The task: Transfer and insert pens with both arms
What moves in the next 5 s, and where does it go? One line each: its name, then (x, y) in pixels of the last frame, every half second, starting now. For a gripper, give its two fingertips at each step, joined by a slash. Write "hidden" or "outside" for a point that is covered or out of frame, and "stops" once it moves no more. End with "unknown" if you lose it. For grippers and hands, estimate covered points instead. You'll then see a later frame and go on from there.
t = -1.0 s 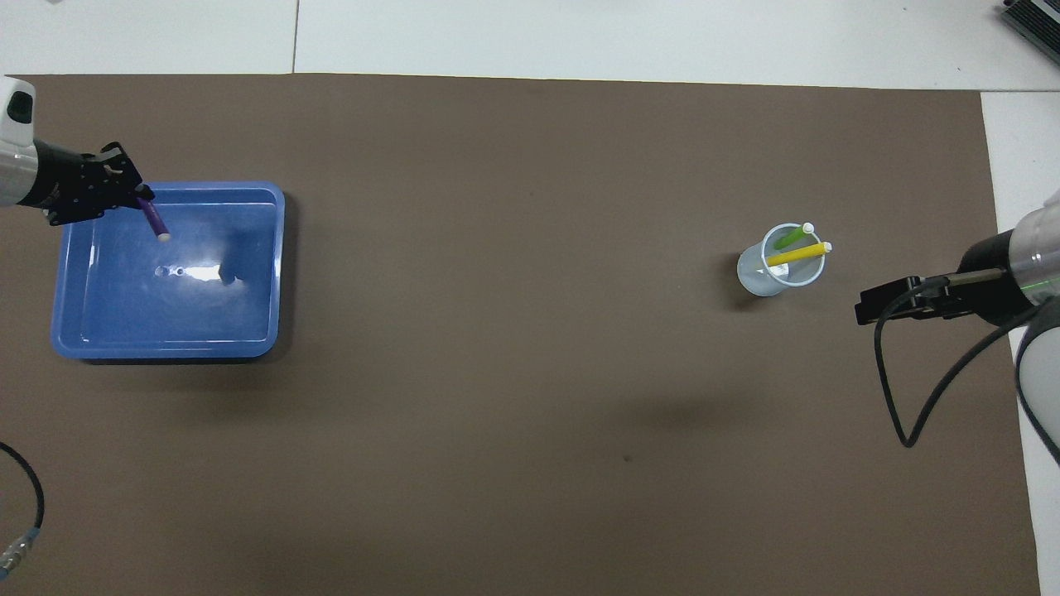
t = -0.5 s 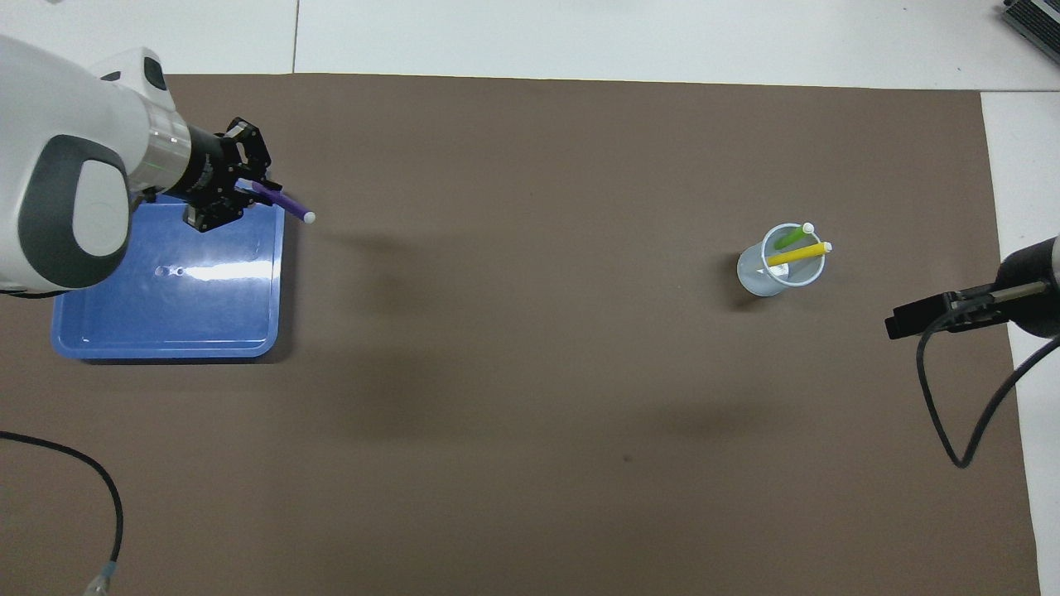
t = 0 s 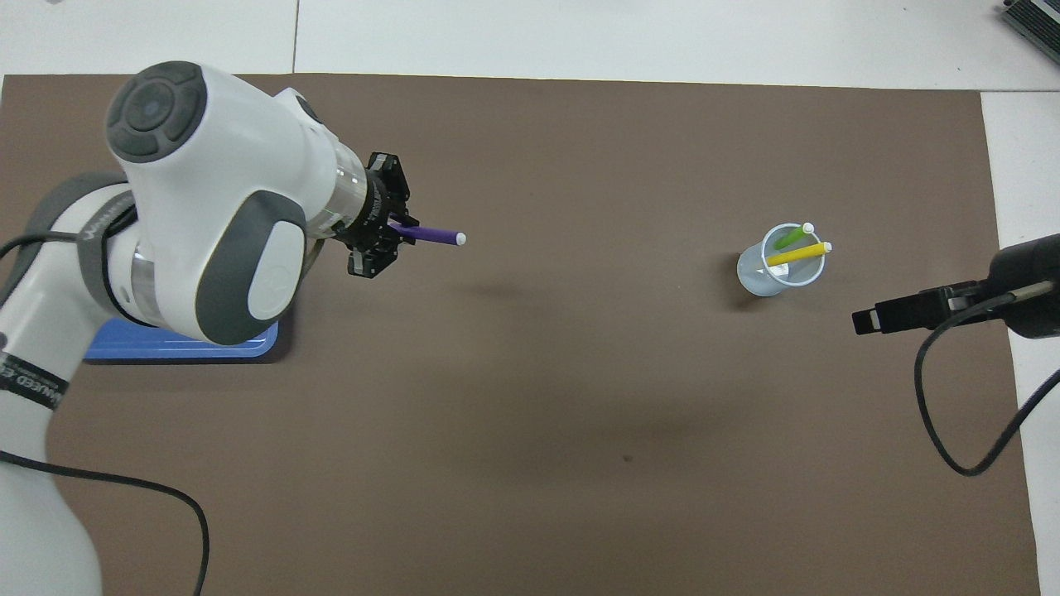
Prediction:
purple pen: (427, 233) (526, 231) (605, 243) (659, 270) (665, 269) (672, 268) (674, 265) (674, 265) (671, 266) (752, 278) (810, 275)
robot's left gripper: (409, 221)/(406, 235) (514, 223)/(515, 238) (595, 241)/(597, 255) (637, 262)/(639, 276) (644, 257)/(647, 272) (651, 259)/(653, 274) (651, 255)/(653, 270) (651, 255)/(653, 270) (645, 243)/(649, 266) (565, 201)/(570, 225) (463, 162)/(465, 201)
robot's right gripper: (923, 313)/(859, 323) (829, 290)/(784, 294) (739, 265)/(687, 274) (720, 256)/(667, 264) (708, 257)/(668, 263) (697, 258)/(675, 261) (694, 258)/(679, 260) (691, 259)/(679, 261) (702, 259)/(690, 261) (786, 266)/(774, 270) (847, 264)/(835, 269)

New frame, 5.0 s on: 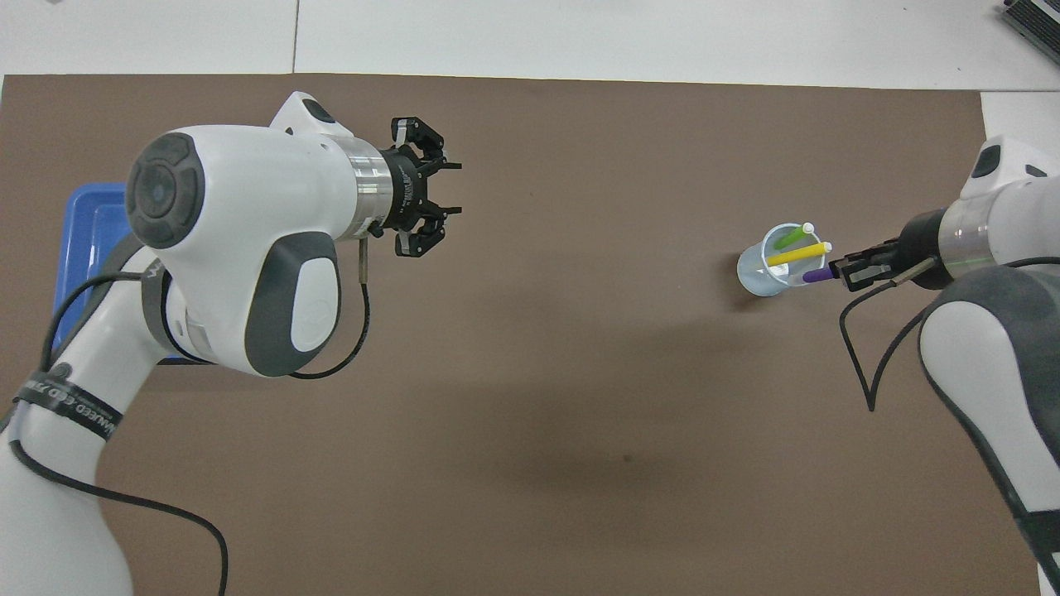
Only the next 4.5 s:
purple pen: (815, 275) (806, 261) stops
robot's left gripper: (453, 163)/(454, 204) (330, 187)/(313, 230) (284, 212)/(249, 247) (259, 244)/(189, 275) (224, 233)/(146, 268) (196, 223)/(111, 259) (182, 245)/(96, 271) (183, 253)/(95, 273) (174, 263)/(84, 272) (175, 263)/(85, 272)
robot's right gripper: (848, 262)/(836, 267) (834, 243)/(821, 248) (824, 240)/(809, 246) (860, 226)/(803, 250) (953, 254)/(886, 279) (990, 270)/(913, 289) (984, 284)/(909, 303) (990, 291)/(915, 309) stops

